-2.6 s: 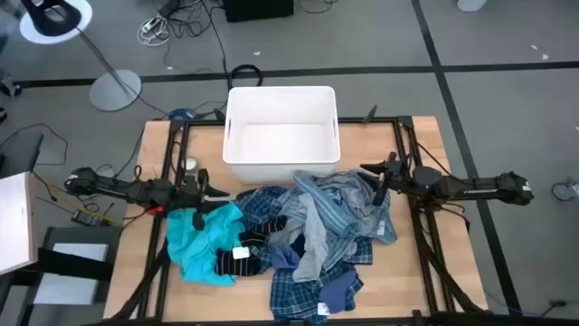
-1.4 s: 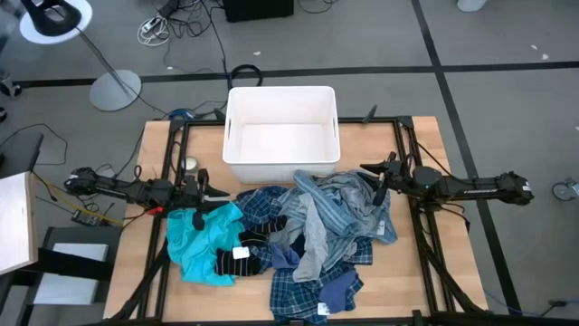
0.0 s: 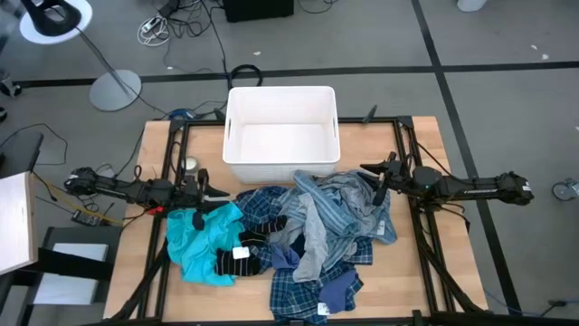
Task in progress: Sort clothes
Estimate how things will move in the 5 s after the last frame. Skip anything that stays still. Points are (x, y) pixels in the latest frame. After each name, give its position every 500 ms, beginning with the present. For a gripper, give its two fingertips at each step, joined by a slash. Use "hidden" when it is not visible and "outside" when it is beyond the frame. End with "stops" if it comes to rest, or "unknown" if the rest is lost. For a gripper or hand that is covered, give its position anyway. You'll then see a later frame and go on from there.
purple sock: (284, 256) (284, 256) (284, 256) (284, 256) (284, 256) (290, 235) (299, 200) (308, 165) (308, 158) stops
robot's left gripper: (230, 195)/(229, 202) (230, 195)/(229, 202) (225, 188)/(224, 194) (232, 186)/(231, 193) (278, 233)/(277, 241) (286, 250)/(284, 258) (285, 252)/(285, 253) (302, 166)/(302, 167) (291, 109)/(292, 110) (277, 131)/(281, 136) (274, 197)/(275, 204)

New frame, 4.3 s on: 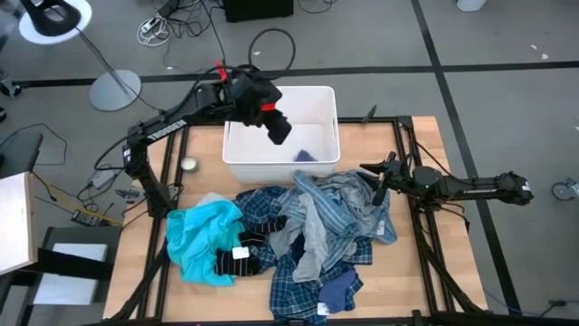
black striped sock: (259, 234) (259, 234) (259, 234) (259, 234) (259, 234) (259, 234) (259, 234) (259, 234) (259, 234) (267, 187) (278, 125)
robot's left gripper: (281, 114)/(285, 118) (278, 175)/(280, 182) (271, 214)/(272, 220) (276, 221)/(277, 226) (267, 219)/(267, 221) (280, 191)/(280, 192) (289, 195)/(290, 198) (270, 214)/(273, 224) (256, 220)/(258, 227) (273, 191)/(273, 191) (274, 115)/(274, 116)

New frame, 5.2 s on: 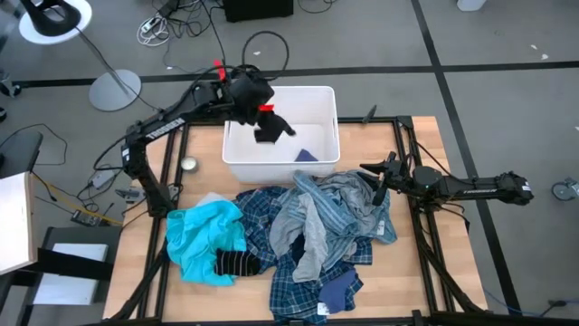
black striped sock: (280, 128) (279, 157) stops
black striped sock: (237, 263) (237, 263) (237, 263) (237, 263) (238, 259) (250, 230) (280, 147) (282, 143) (281, 157) stops
robot's left gripper: (271, 113)/(275, 116) (276, 160)/(279, 166) (255, 220)/(258, 227) (243, 252)/(246, 257) (235, 257)/(236, 257) (247, 225)/(247, 225) (276, 142)/(276, 142) (271, 121)/(273, 123) (274, 143)/(276, 149) (256, 186)/(258, 193) (259, 208)/(260, 214)

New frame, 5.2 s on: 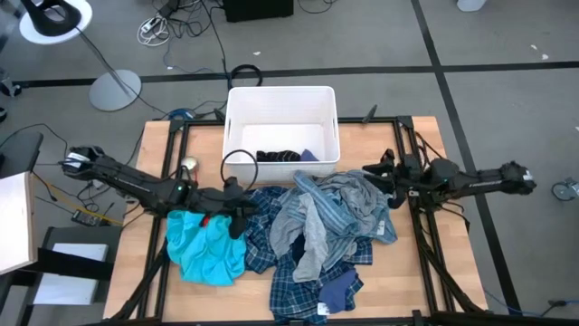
gray sock: (312, 243) (309, 243) (306, 244) (303, 244) (301, 235) (289, 155) (295, 136) (303, 142) stops
robot's left gripper: (259, 205)/(260, 211) (257, 213)/(258, 219) (255, 221)/(255, 227) stops
robot's right gripper: (362, 177)/(361, 169) (323, 210)/(322, 200) (318, 228)/(318, 218) (298, 235)/(298, 228) (294, 211)/(294, 211) (283, 147)/(283, 147) (297, 92)/(298, 90) (319, 136)/(323, 126) (353, 222)/(354, 213) (357, 267)/(356, 259) (351, 277)/(350, 275)

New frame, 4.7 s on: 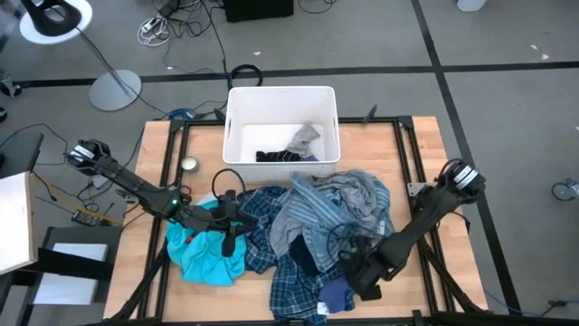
purple sock: (336, 292) (334, 285) (330, 245) (313, 203) (296, 161) (292, 153) stops
gray shirt: (326, 208) (326, 208) (326, 208) (326, 208) (326, 208) (326, 208) (326, 208) (326, 208) (326, 208) (326, 202) (321, 192)
robot's right gripper: (355, 276)/(353, 268) (353, 269)/(353, 268) (322, 214)/(322, 213) (295, 102)/(295, 102) (301, 122)/(303, 118) (330, 147)/(334, 139) (358, 184)/(361, 175) (360, 214)/(362, 205) (357, 212)/(360, 204) (355, 187)/(355, 186) (339, 146)/(339, 146)

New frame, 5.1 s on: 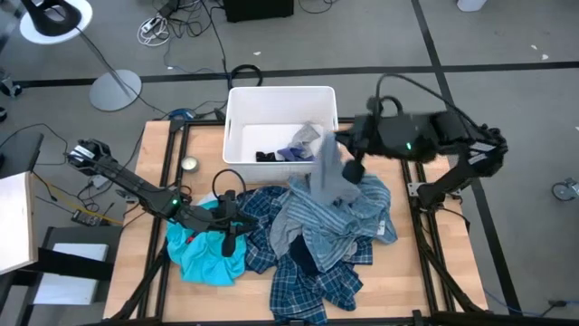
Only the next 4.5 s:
gray shirt: (318, 189) (296, 149) (289, 167) (289, 181) (289, 184) (289, 184) (289, 184) (289, 184) (286, 186) (277, 156)
robot's right gripper: (330, 135)/(330, 135) (294, 38)/(294, 38) (294, 78)/(294, 78) (291, 136)/(293, 132) (318, 138)/(322, 129) (349, 163)/(353, 154) (321, 191)/(325, 183) (298, 193)/(303, 184) (269, 195)/(269, 193) (253, 132)/(253, 132)

